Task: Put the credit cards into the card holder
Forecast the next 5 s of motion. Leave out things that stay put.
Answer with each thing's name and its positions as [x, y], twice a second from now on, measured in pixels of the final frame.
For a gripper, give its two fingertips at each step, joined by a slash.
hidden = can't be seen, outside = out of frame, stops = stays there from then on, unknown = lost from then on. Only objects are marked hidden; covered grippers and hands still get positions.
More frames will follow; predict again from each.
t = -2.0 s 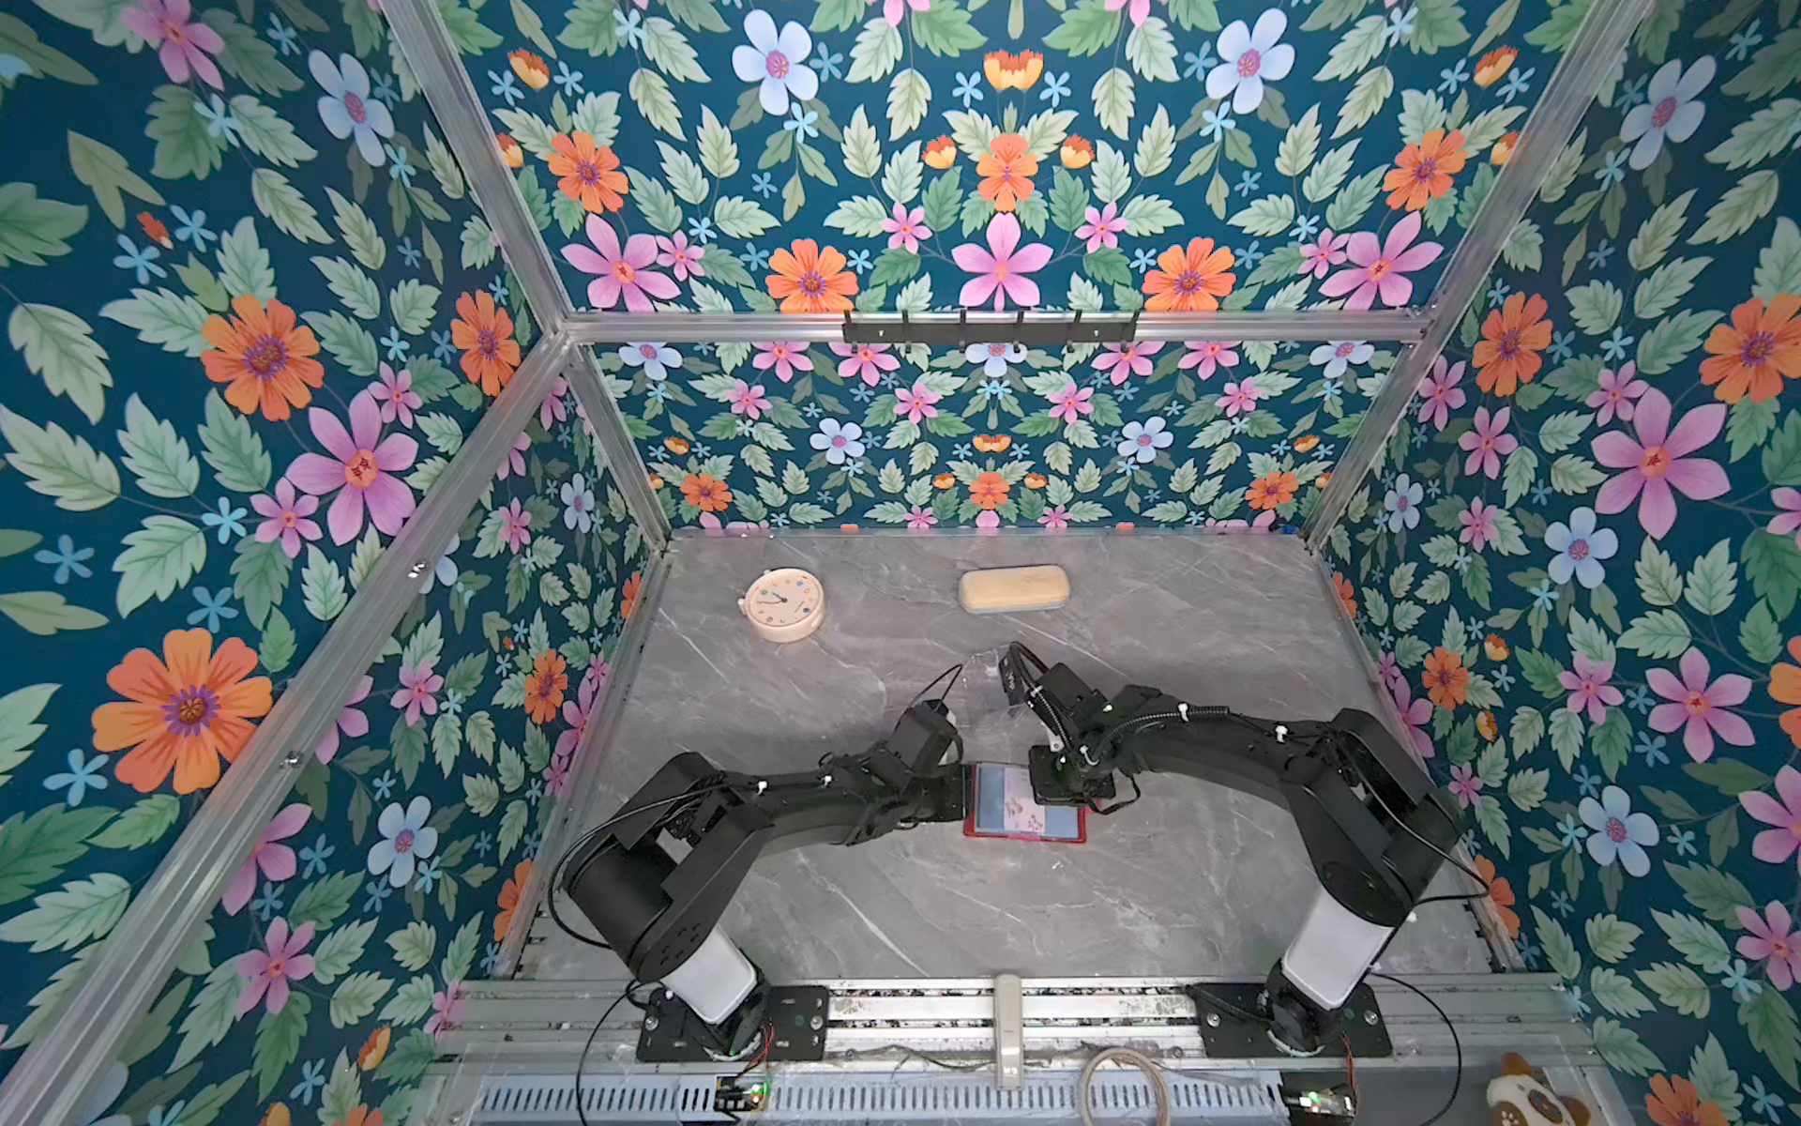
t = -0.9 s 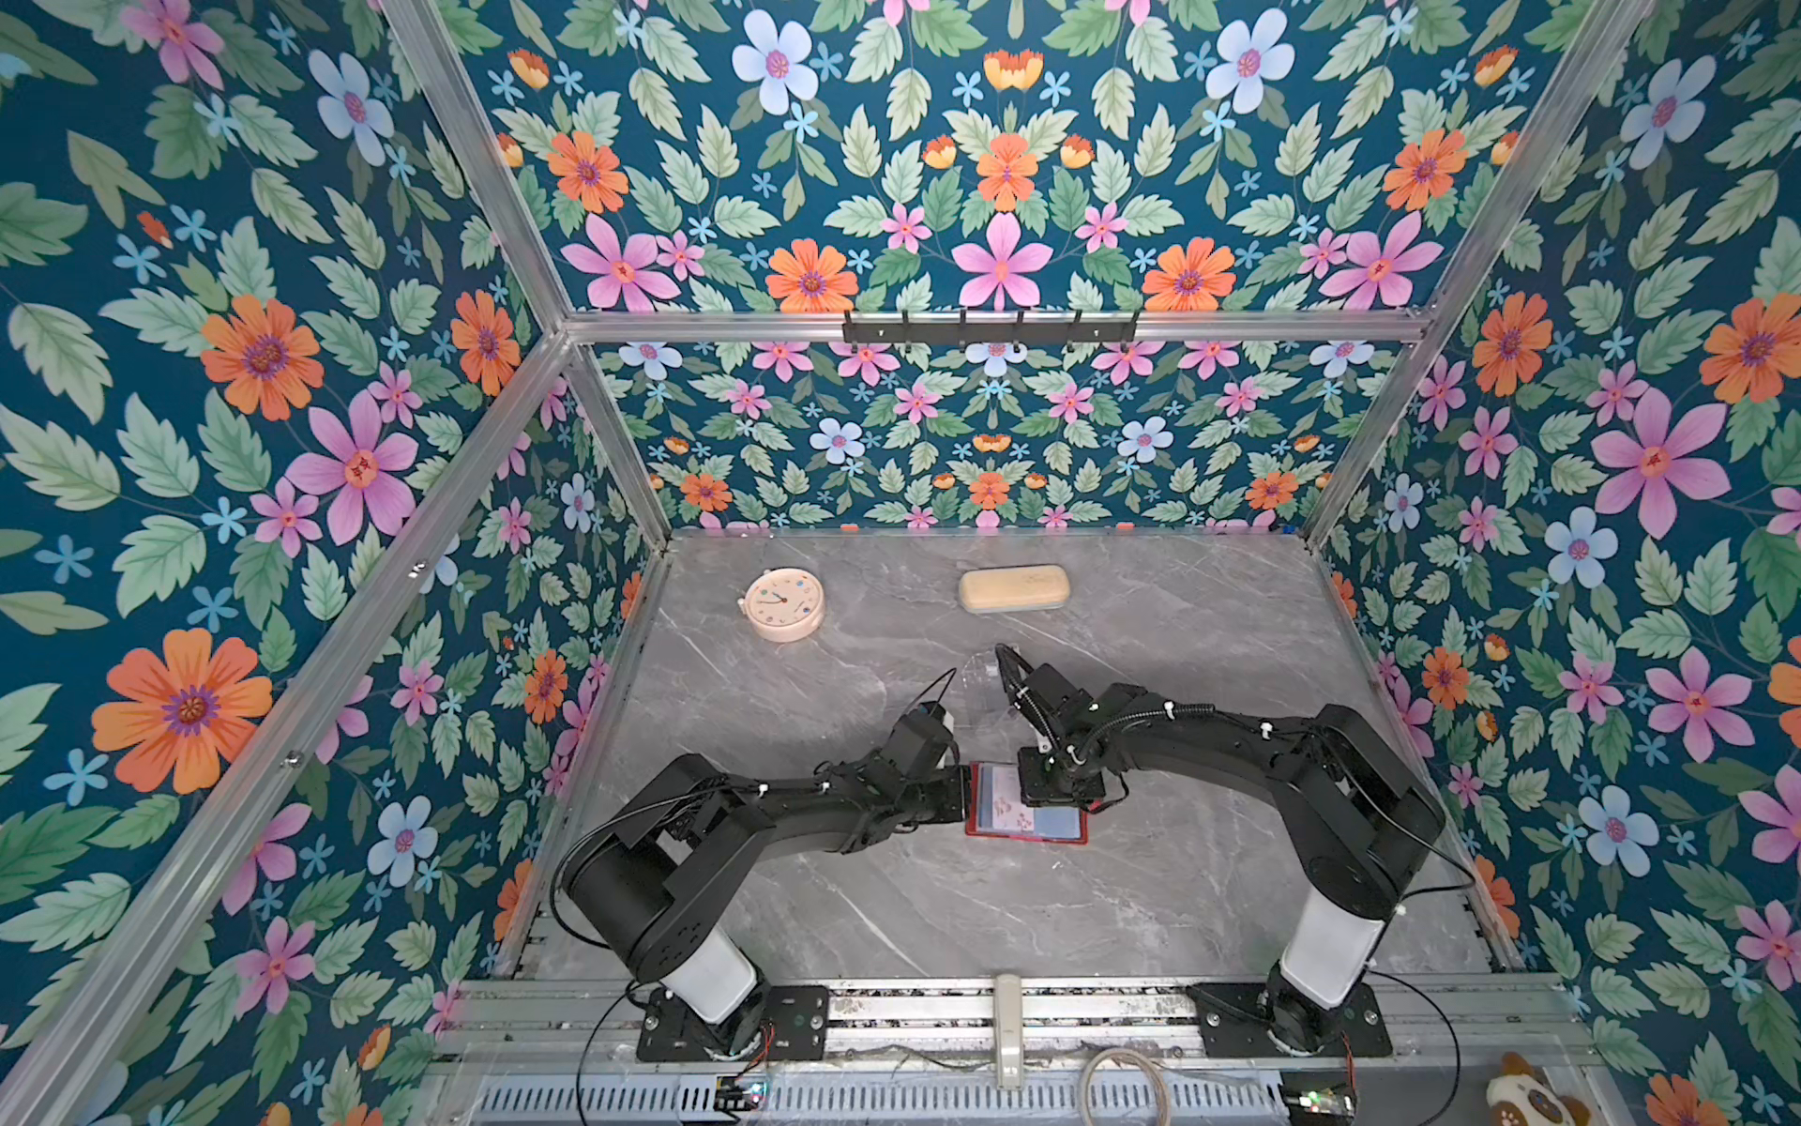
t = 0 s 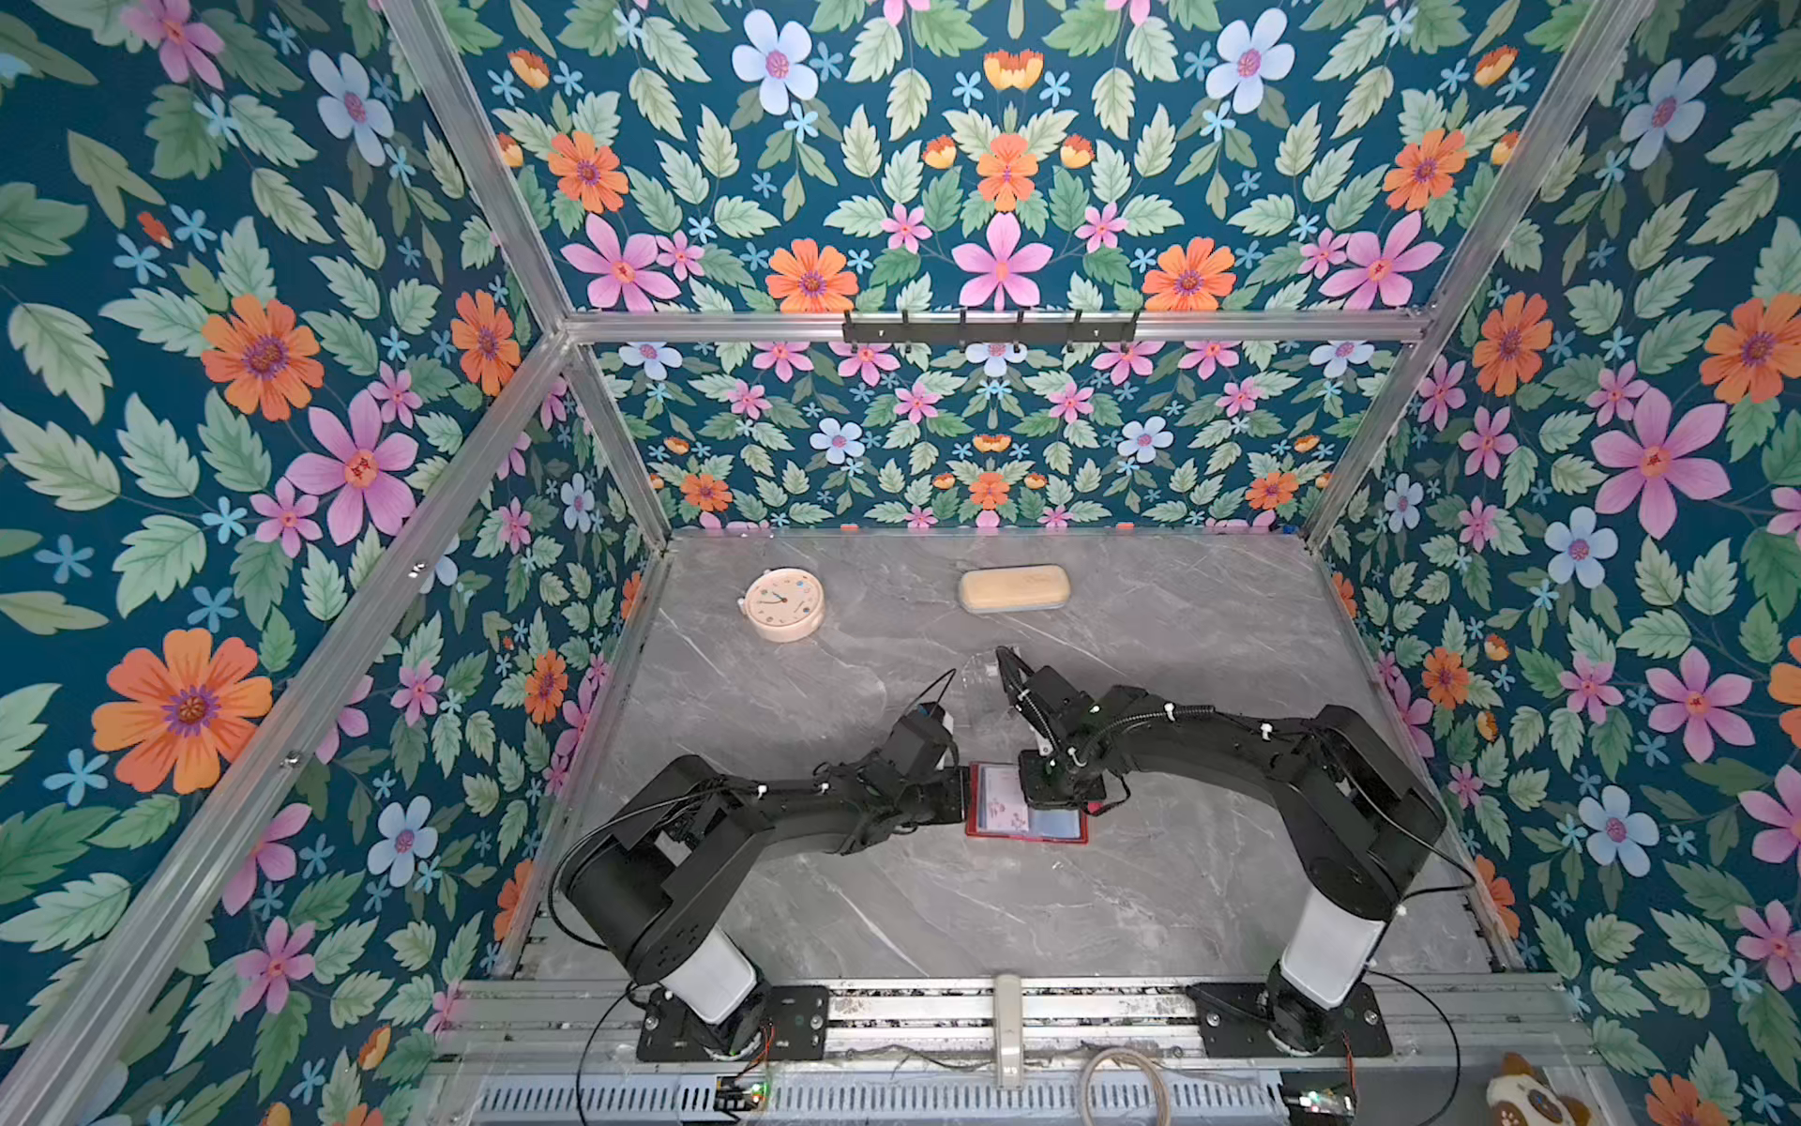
robot's left gripper: [967, 798]/[967, 798] [963, 802]/[963, 802] [965, 775]/[981, 775] [1024, 783]/[1037, 785] [1033, 797]/[1045, 798] [1024, 781]/[1040, 783] [958, 781]/[982, 783] [955, 794]/[975, 794] [976, 797]/[977, 797] [966, 785]/[966, 785] [987, 775]/[987, 775]
robot's right gripper: [1030, 803]/[1045, 802] [1034, 805]/[1057, 804] [1061, 810]/[1067, 811] [1064, 810]/[1068, 810] [1064, 804]/[1079, 806] [1092, 790]/[1123, 793] [1100, 797]/[1124, 800] [1104, 801]/[1110, 802] [1102, 803]/[1107, 803] [1080, 793]/[1084, 794] [1077, 799]/[1078, 799]

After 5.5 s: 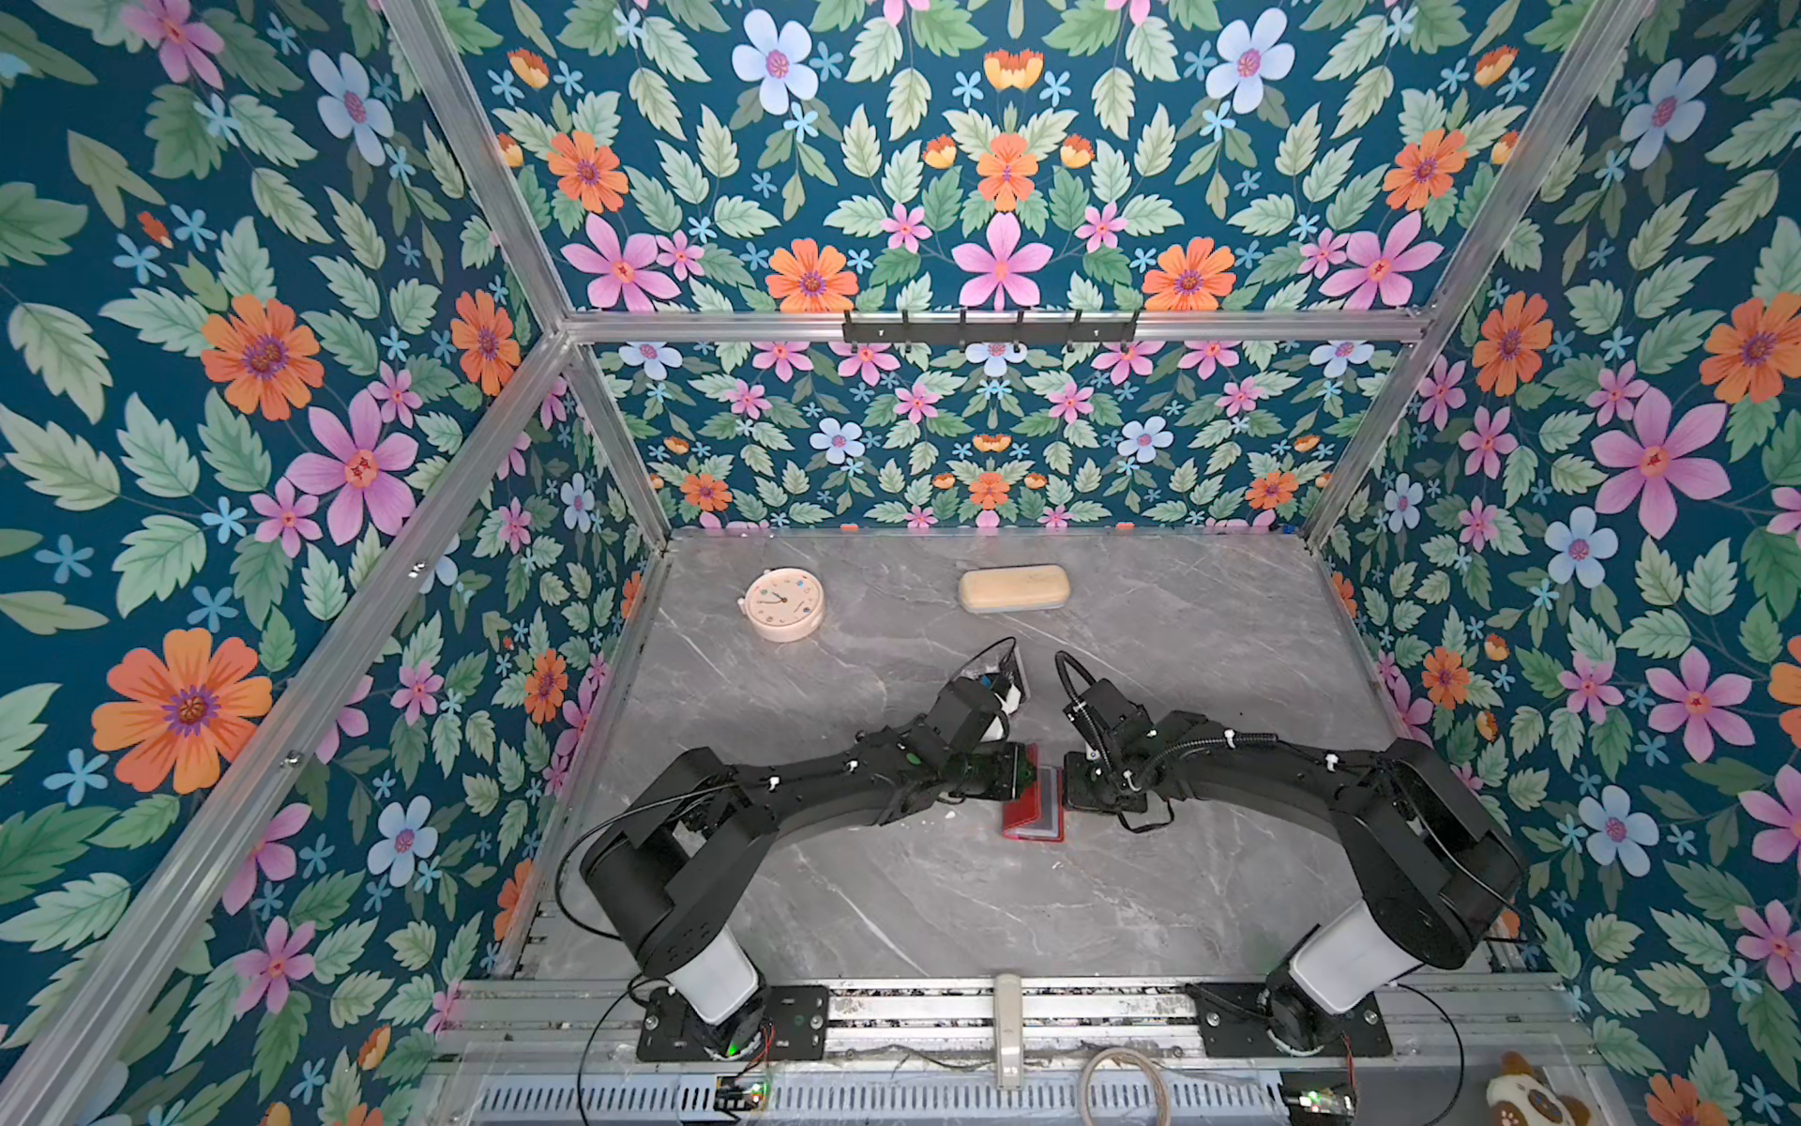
robot's right gripper: [1075, 798]/[1076, 799] [1077, 792]/[1078, 792] [1055, 794]/[1056, 794] [1061, 796]/[1061, 796] [1057, 791]/[1057, 792] [1030, 791]/[1050, 794] [1029, 774]/[1056, 778] [1080, 784]/[1093, 787] [1053, 788]/[1061, 790] stops

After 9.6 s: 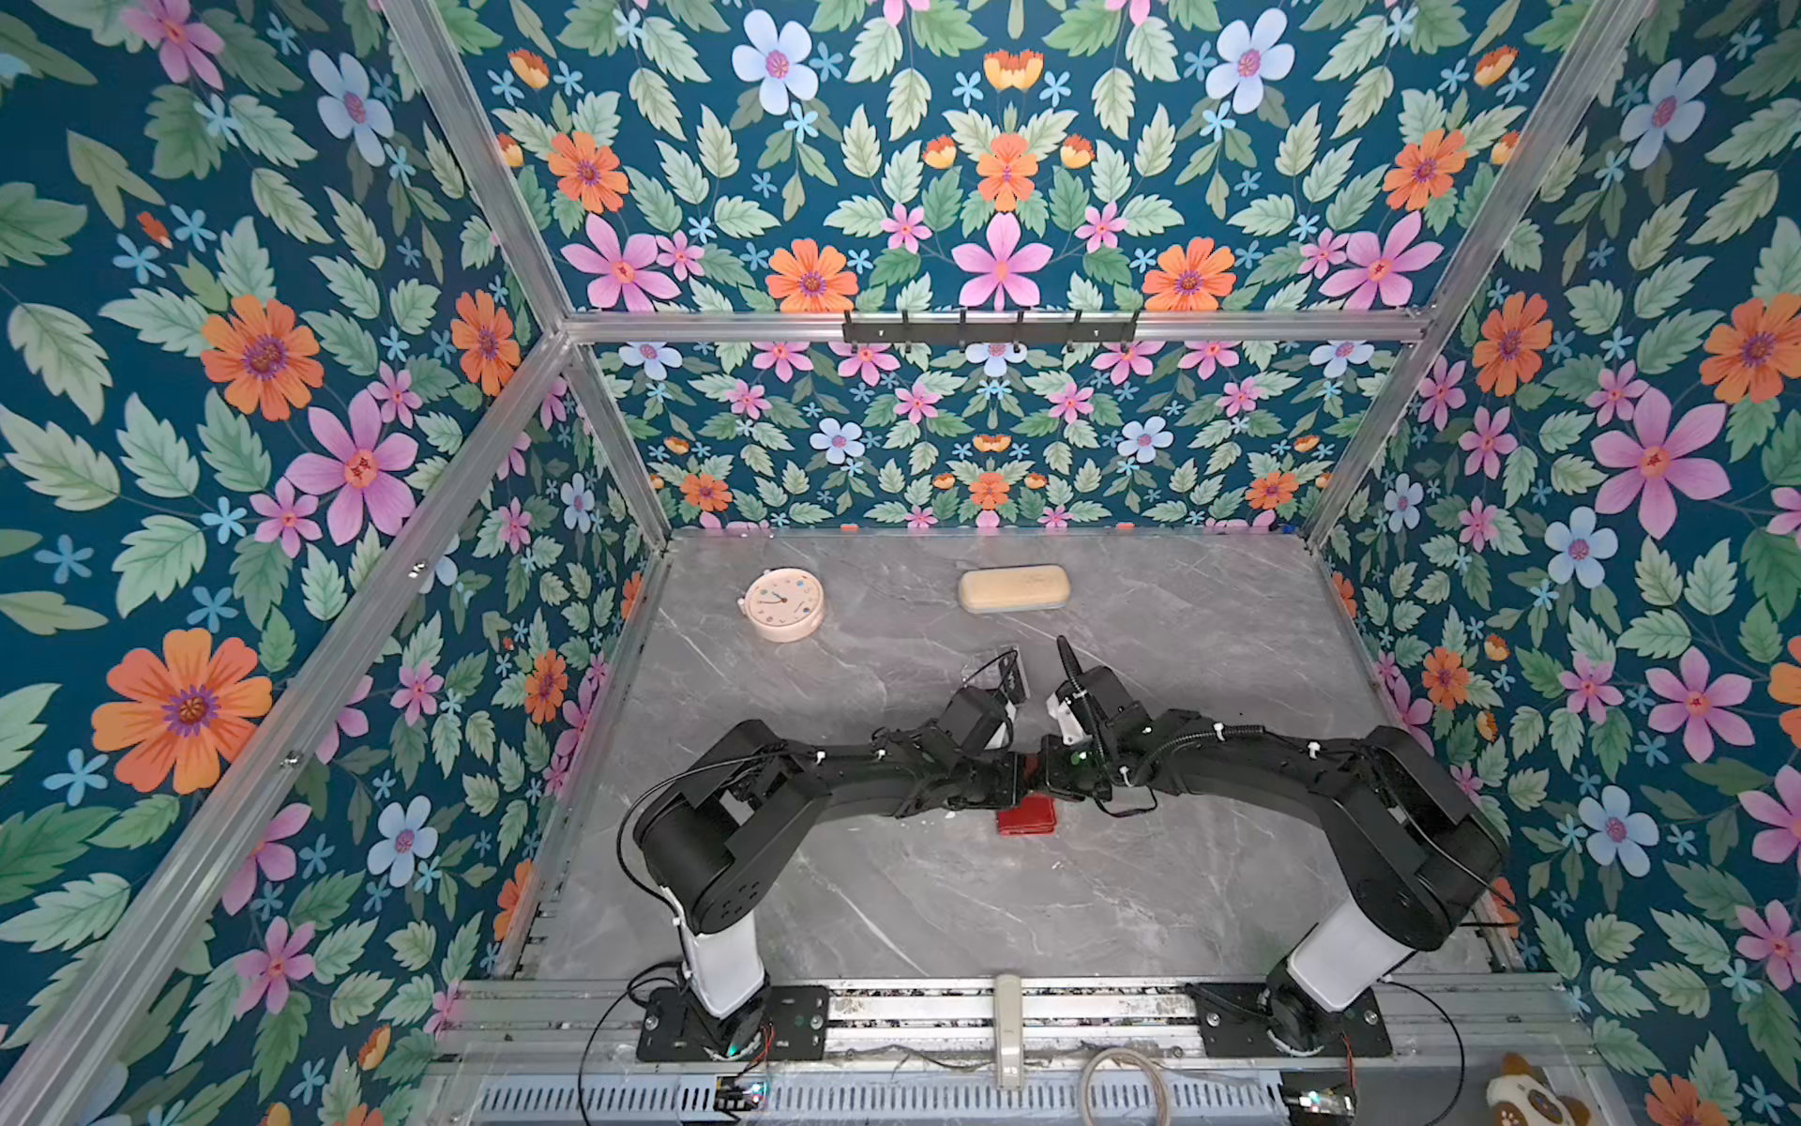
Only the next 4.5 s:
robot's left gripper: [1027, 792]/[1027, 792] [1029, 793]/[1031, 793] [982, 744]/[1008, 748] [818, 695]/[850, 692] [727, 697]/[761, 689] [678, 702]/[746, 684] [673, 714]/[743, 692] [694, 697]/[763, 681] stops
robot's right gripper: [1032, 788]/[1032, 788] [1044, 787]/[1045, 787] [1086, 754]/[1100, 756] [1202, 706]/[1222, 709] [1270, 696]/[1291, 702] [1248, 687]/[1286, 697] [1245, 685]/[1286, 695] [1234, 696]/[1278, 706] [1211, 685]/[1280, 698] [1210, 685]/[1278, 698]

